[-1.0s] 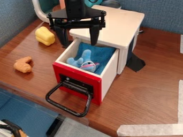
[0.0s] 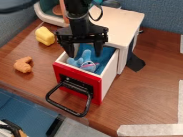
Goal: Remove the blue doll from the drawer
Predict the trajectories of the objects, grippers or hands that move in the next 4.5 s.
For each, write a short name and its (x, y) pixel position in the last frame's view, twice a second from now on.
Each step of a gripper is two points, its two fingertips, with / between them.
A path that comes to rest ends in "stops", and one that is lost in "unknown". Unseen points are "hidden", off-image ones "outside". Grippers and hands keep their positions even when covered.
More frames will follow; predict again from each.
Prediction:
blue plush doll: (83, 62) (83, 62) (83, 63) (80, 61) (69, 51) (44, 43) (37, 41) (40, 44) (47, 48) (50, 51)
black robot gripper: (72, 57)/(98, 56) (74, 60)/(99, 60) (74, 64)/(94, 65) (76, 58)/(86, 59) (63, 44)/(73, 44) (38, 37)/(48, 36) (33, 37)/(43, 35) (37, 41)/(46, 39) (44, 45)/(52, 44) (45, 47)/(58, 44)

